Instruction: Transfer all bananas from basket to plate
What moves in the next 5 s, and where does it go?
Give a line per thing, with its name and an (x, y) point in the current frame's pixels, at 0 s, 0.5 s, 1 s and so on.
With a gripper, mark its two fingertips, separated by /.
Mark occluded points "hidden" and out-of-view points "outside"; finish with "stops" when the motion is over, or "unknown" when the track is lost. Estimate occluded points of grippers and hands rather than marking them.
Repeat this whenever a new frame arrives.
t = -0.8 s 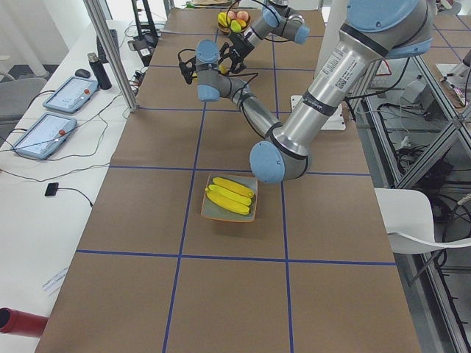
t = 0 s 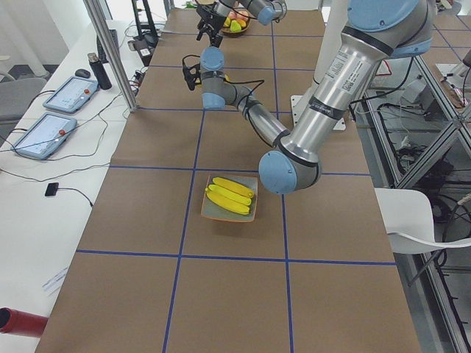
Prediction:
yellow banana: (212, 79) (218, 102) (225, 126) (228, 146) (230, 164) (233, 183) (234, 189) (234, 190) (235, 191) hidden hidden
robot's left gripper: (209, 87)/(206, 79) (216, 101)/(214, 92) (222, 130)/(220, 120) (229, 156)/(223, 147) (231, 179)/(224, 172) (233, 191)/(226, 185) (235, 199)/(227, 192) (233, 200)/(225, 193) (229, 201)/(222, 194) (232, 204)/(217, 189) (226, 189)/(211, 171)
robot's right gripper: (209, 54)/(199, 42) (195, 33)/(186, 23) (196, 18)/(186, 10) (197, 6)/outside outside stops

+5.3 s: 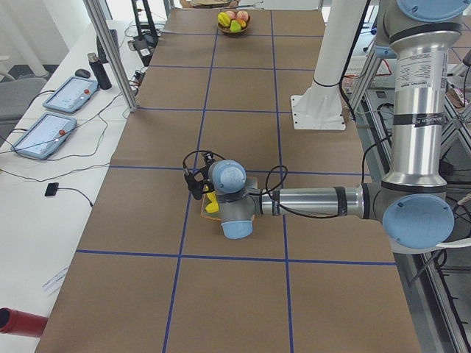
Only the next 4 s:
robot's left gripper: (219, 183)/(208, 162) (201, 196)/(201, 171) (181, 225)/(190, 201) (179, 264)/(192, 239) (190, 277)/(200, 249) (195, 270)/(205, 243) (208, 270)/(217, 243) (210, 271)/(219, 244) (213, 275)/(221, 247)
robot's right gripper: outside outside outside outside outside (219, 2)/outside stops

